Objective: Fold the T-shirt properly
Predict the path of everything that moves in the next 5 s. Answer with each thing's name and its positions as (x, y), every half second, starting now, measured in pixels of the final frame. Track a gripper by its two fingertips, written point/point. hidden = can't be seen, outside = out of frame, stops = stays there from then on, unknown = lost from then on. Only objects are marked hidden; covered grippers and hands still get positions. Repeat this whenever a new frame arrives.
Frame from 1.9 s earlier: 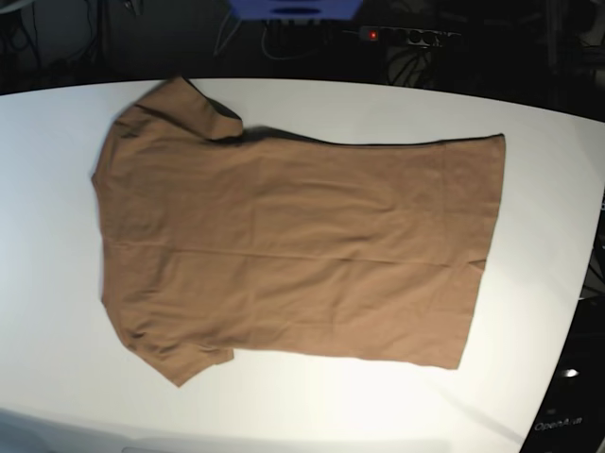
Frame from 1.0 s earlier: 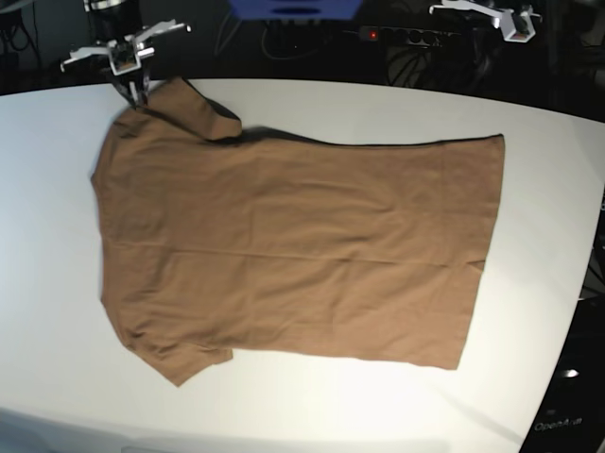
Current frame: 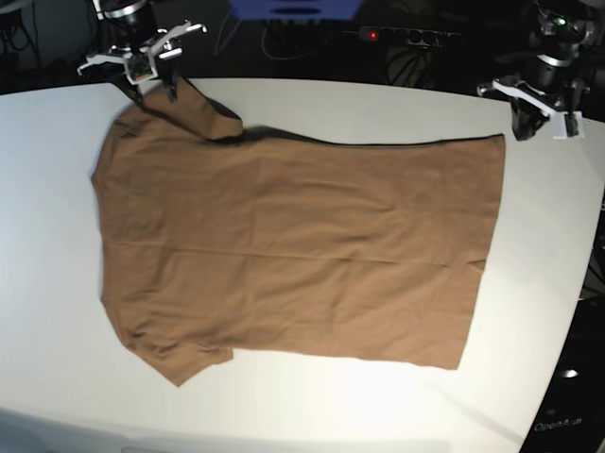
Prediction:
robot's left gripper: (517, 135)/(516, 135) (520, 151)/(519, 151) (521, 150)/(520, 150) (521, 150)/(520, 150) (521, 146)/(520, 146) (523, 150)/(521, 150) (522, 150)/(521, 150) (517, 148)/(516, 148) stops
robot's right gripper: (168, 100)/(143, 106) (173, 87)/(148, 93) (197, 79)/(173, 86) (195, 84)/(171, 91) (195, 84)/(171, 91) (191, 89)/(169, 98) (190, 90)/(168, 100) (190, 91)/(167, 100) (189, 92)/(169, 101) (186, 97)/(180, 99) (177, 105)/(174, 107)

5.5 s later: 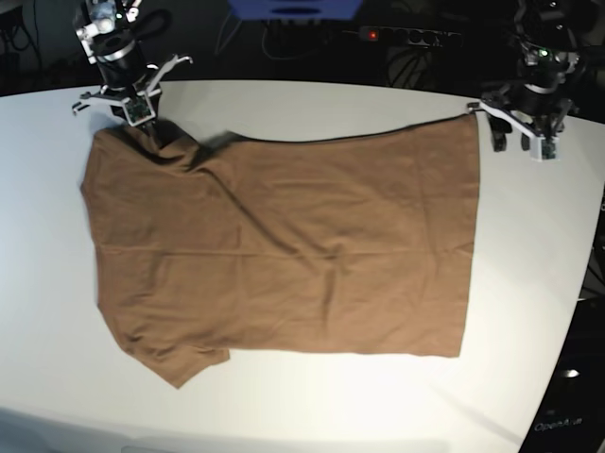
brown T-shirt: (280, 245) (280, 245) (280, 245) (281, 245) (282, 244) (282, 247) (283, 261) (283, 271) stops
robot's left gripper: (522, 147)/(497, 146) (493, 139)/(468, 136) (484, 134)/(459, 130) (484, 141)/(462, 138) (475, 144)/(472, 144) (473, 144)/(470, 144) (478, 188)/(475, 188) (489, 235)/(486, 235) (509, 249)/(506, 249) (504, 257)/(500, 257) (492, 251)/(489, 251)
robot's right gripper: (148, 132)/(146, 133) (150, 129)/(148, 130) (149, 130)/(148, 130) (149, 131)/(147, 132) (149, 130)/(147, 131) (144, 159)/(142, 160) (136, 199)/(134, 200) (137, 250)/(135, 251) (133, 279)/(131, 280) (145, 277)/(143, 278) (144, 274)/(142, 275)

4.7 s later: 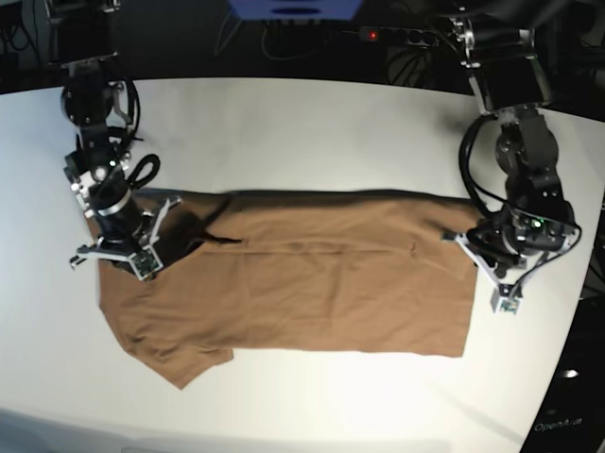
brown T-shirt: (283, 276) (283, 276) (282, 276) (282, 276) (280, 275) (281, 264) (280, 236) (280, 214) (280, 201) stops
robot's left gripper: (488, 256)/(485, 256) (492, 249)/(489, 248) (487, 244)/(484, 243) (468, 231)/(465, 230) (455, 225)/(452, 224) (461, 203)/(458, 202) (464, 174)/(461, 173) (462, 155)/(459, 154) (463, 139)/(460, 138) stops
robot's right gripper: (147, 275)/(145, 276) (153, 269)/(133, 279) (129, 251)/(116, 257) (133, 237)/(132, 237) (133, 224)/(132, 224) (138, 200)/(137, 201) (140, 162)/(139, 163) (128, 129)/(128, 129) (129, 129)/(128, 129) (126, 141)/(125, 141) (122, 156)/(121, 157)

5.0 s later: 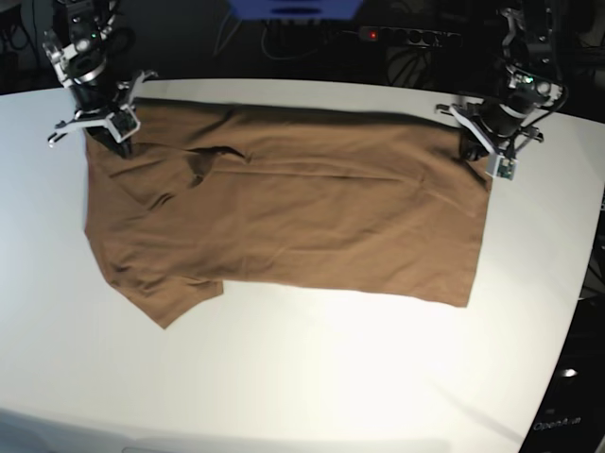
brown T-shirt: (281, 202) (291, 189) (291, 196) (296, 187) stops
robot's left gripper: (463, 138)/(460, 137) (473, 111)/(470, 110) (476, 138)/(473, 137) (481, 116)/(478, 115) (484, 133)/(481, 132) (487, 144)/(484, 143) (572, 210)/(552, 202) (556, 269)/(528, 256) (510, 282)/(485, 274) (496, 286)/(470, 281) (489, 287)/(465, 282)
robot's right gripper: (122, 156)/(121, 157) (123, 167)/(122, 168) (122, 167)/(121, 168) (122, 168)/(121, 169) (122, 167)/(121, 168) (122, 167)/(121, 168) (116, 203)/(89, 218) (81, 275)/(46, 289) (94, 255)/(61, 269) stops

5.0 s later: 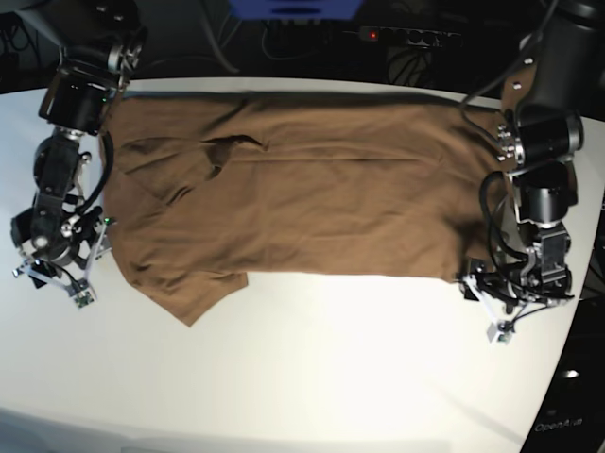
robot's left gripper: (489, 287)/(465, 282) (479, 284)/(476, 284) (479, 280)/(476, 280) (478, 280)/(475, 280) (478, 280)/(475, 279) (478, 279)/(475, 279) (477, 279)/(475, 278) (472, 275)/(469, 274) (454, 260)/(450, 259) (470, 241)/(467, 240) (485, 248)/(481, 247)
robot's right gripper: (94, 254)/(61, 268) (93, 260)/(60, 274) (113, 297)/(81, 309) (143, 296)/(113, 299) (152, 290)/(122, 292) (155, 277)/(125, 279) (153, 277)/(148, 277) (151, 277)/(148, 277) (151, 275)/(148, 275) (141, 257)/(137, 259) (140, 240)/(136, 242)

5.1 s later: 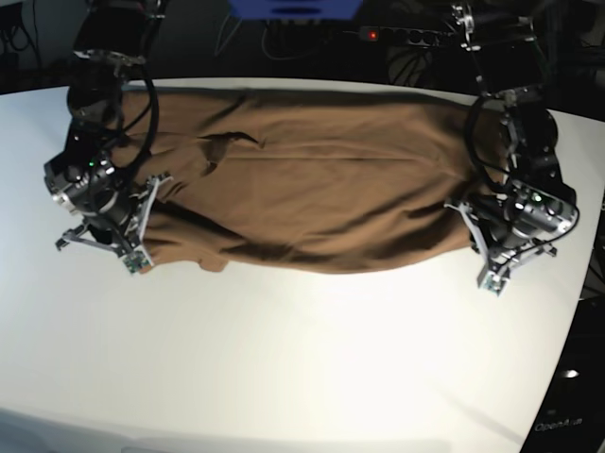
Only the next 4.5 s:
brown T-shirt: (300, 180) (300, 166) (300, 154) (299, 151) (297, 147) (295, 144) (292, 142) (289, 136) (284, 130) (283, 127)
robot's left gripper: (486, 244)/(482, 243) (514, 224)/(511, 222) (519, 232)/(516, 230) (505, 236)/(502, 234) (508, 210)/(505, 207) (513, 193)/(510, 190) (502, 186)/(499, 183) (485, 176)/(482, 173) stops
robot's right gripper: (137, 235)/(133, 237) (142, 205)/(139, 208) (128, 201)/(124, 204) (132, 188)/(128, 191) (123, 169)/(120, 171) (123, 170)/(120, 172) (119, 174)/(116, 176) (127, 139)/(124, 141) (101, 134)/(97, 137) (96, 122)/(92, 124)

